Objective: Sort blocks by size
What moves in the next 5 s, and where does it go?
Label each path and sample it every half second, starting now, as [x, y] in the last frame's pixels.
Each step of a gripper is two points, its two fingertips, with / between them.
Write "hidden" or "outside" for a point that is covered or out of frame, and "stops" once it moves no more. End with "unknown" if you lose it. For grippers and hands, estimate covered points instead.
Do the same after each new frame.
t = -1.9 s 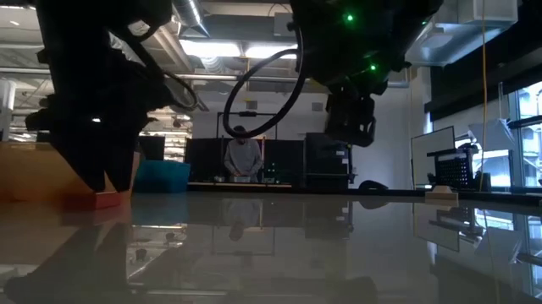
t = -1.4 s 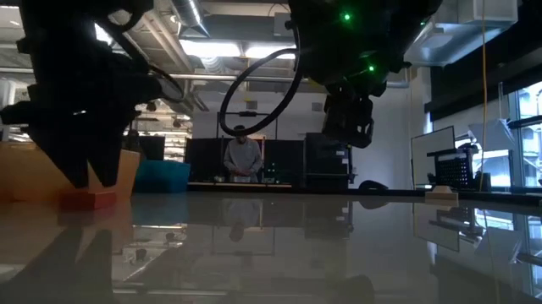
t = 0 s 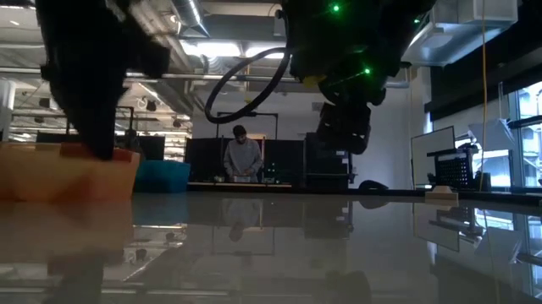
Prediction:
green block: hidden hidden hidden hidden hidden hidden hidden hidden hidden [528, 205] [472, 205]
robot's left gripper: [104, 160]/[108, 161] outside outside outside [72, 10]/outside [168, 43]/[159, 31] [165, 84]/[156, 75] [166, 88]/[159, 79] [169, 84]/[162, 74] stops
robot's right gripper: [333, 138]/[338, 123] [333, 142]/[338, 127] [331, 139]/[336, 124] [332, 139]/[337, 124] [350, 112]/[354, 97] [424, 125]/[430, 115] [488, 151]/[498, 143] [535, 191]/outside outside [537, 202]/[538, 202] [440, 193]/[440, 193]

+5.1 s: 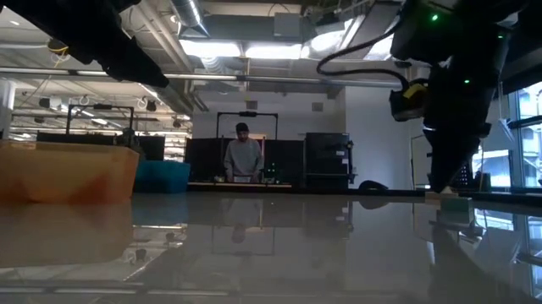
green block: [456, 204] [456, 204] [455, 204] [444, 199] [394, 168] [332, 122] [302, 89] [293, 101] [292, 96] [260, 75] [193, 45]
robot's left gripper: [169, 84]/[162, 74] [169, 84]/[161, 74] [168, 84]/[161, 75] [169, 83]/[162, 74] [174, 77]/[166, 69] [213, 85]/[207, 82] [278, 70]/[269, 81] [293, 83]/[283, 99] [294, 93]/[286, 104] [283, 79]/[280, 82] [198, 50]/[195, 50]
robot's right gripper: [434, 192]/[435, 192] [464, 177]/[446, 173] [476, 211]/[445, 201] [471, 217]/[454, 211] [405, 175]/[396, 173] [332, 127]/[327, 131] [304, 94]/[299, 103] [295, 106]/[290, 113] [290, 97]/[285, 105] [332, 78]/[320, 100] [353, 117]/[348, 129]

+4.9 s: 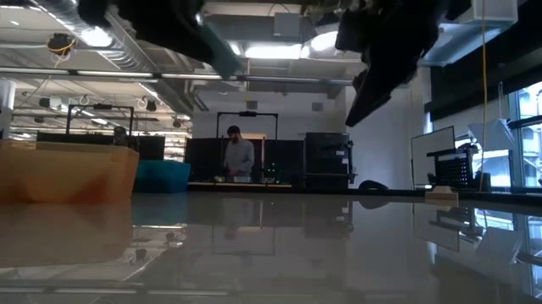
green block: [217, 49] [99, 31] hidden hidden hidden hidden hidden hidden hidden hidden hidden
robot's left gripper: [218, 60]/[215, 61] [101, 42]/[95, 37] outside outside outside outside outside [95, 14]/outside [192, 32]/[175, 16] [218, 57]/[208, 40] [216, 63]/[208, 49]
robot's right gripper: [355, 112]/[348, 124] [351, 121]/[349, 131] [351, 121]/[349, 131] [351, 122]/[349, 131] [351, 123]/[349, 131] [353, 125]/[351, 132] [352, 124]/[350, 132] [344, 127]/[346, 130] [359, 150]/[367, 148] [380, 158]/[390, 155] [405, 174]/[422, 169]

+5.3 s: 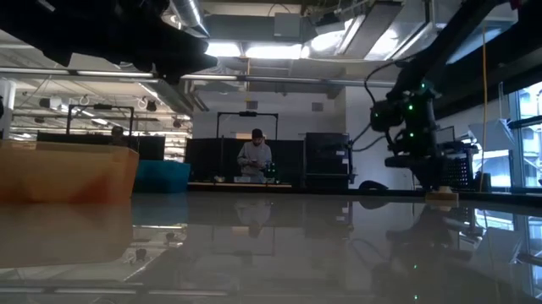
long plain wooden block: [441, 196] [436, 196] [415, 196] [403, 197] [403, 197] [401, 197] [370, 180] [312, 130] [272, 100] [249, 92] [234, 76]
robot's left gripper: [216, 62]/[208, 50] [216, 62]/[208, 48] [216, 63]/[208, 47] [215, 64]/[208, 47] [215, 65]/[208, 48] [215, 64]/[208, 47] [217, 60]/[208, 50] [224, 62]/[212, 64] [241, 71]/[230, 78] [243, 86]/[227, 92] [234, 88]/[230, 90]
robot's right gripper: [427, 192]/[435, 189] [431, 194]/[432, 194] [402, 193]/[403, 193] [402, 167]/[402, 167] [408, 192]/[418, 190] [404, 203]/[412, 201] [385, 190]/[387, 191] [310, 129]/[309, 140] [260, 101]/[258, 115] [242, 90]/[240, 105] [236, 84]/[235, 104]

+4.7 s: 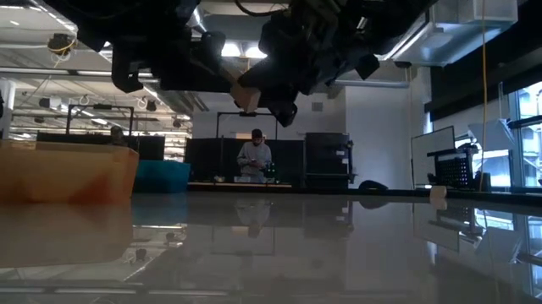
long plain wooden block: [240, 89] [229, 68] [130, 30] hidden hidden hidden hidden hidden hidden hidden hidden
robot's left gripper: [240, 87]/[230, 91] [227, 74]/[223, 75] [129, 37]/[122, 33] outside outside outside [130, 28]/[117, 20] [184, 80]/[176, 78] [192, 73]/[187, 70] [199, 53]/[194, 50] [199, 54]/[194, 51]
robot's right gripper: [240, 86]/[238, 102] [250, 71]/[245, 101] [278, 95]/[273, 124] [283, 116]/[281, 139] [289, 128]/[285, 146] [288, 127]/[285, 145] [354, 141]/[360, 151] [476, 151]/[492, 151] outside outside outside

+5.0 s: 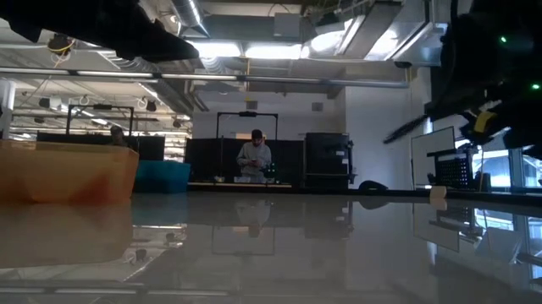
red block: hidden [453, 206] [452, 205] [451, 205] [446, 205] [413, 188] [352, 147] [290, 106] [271, 91] [261, 81] [238, 65]
robot's left gripper: [199, 54]/[194, 51] [199, 53]/[194, 50] [193, 38]/[188, 33] [184, 62]/[179, 57] [186, 58]/[180, 55] [192, 60]/[187, 55] [218, 69]/[221, 53] [256, 90]/[265, 70] [265, 101]/[276, 82] [269, 91]/[272, 85] [235, 58]/[236, 55]
robot's right gripper: outside [452, 194]/[452, 194] [438, 178]/[439, 181] [461, 197]/[445, 192] [463, 220]/[452, 213] [424, 204]/[419, 201] [308, 111]/[310, 113] [280, 109]/[285, 107] [268, 92]/[272, 88] [262, 84]/[269, 80] [302, 50]/[313, 45]

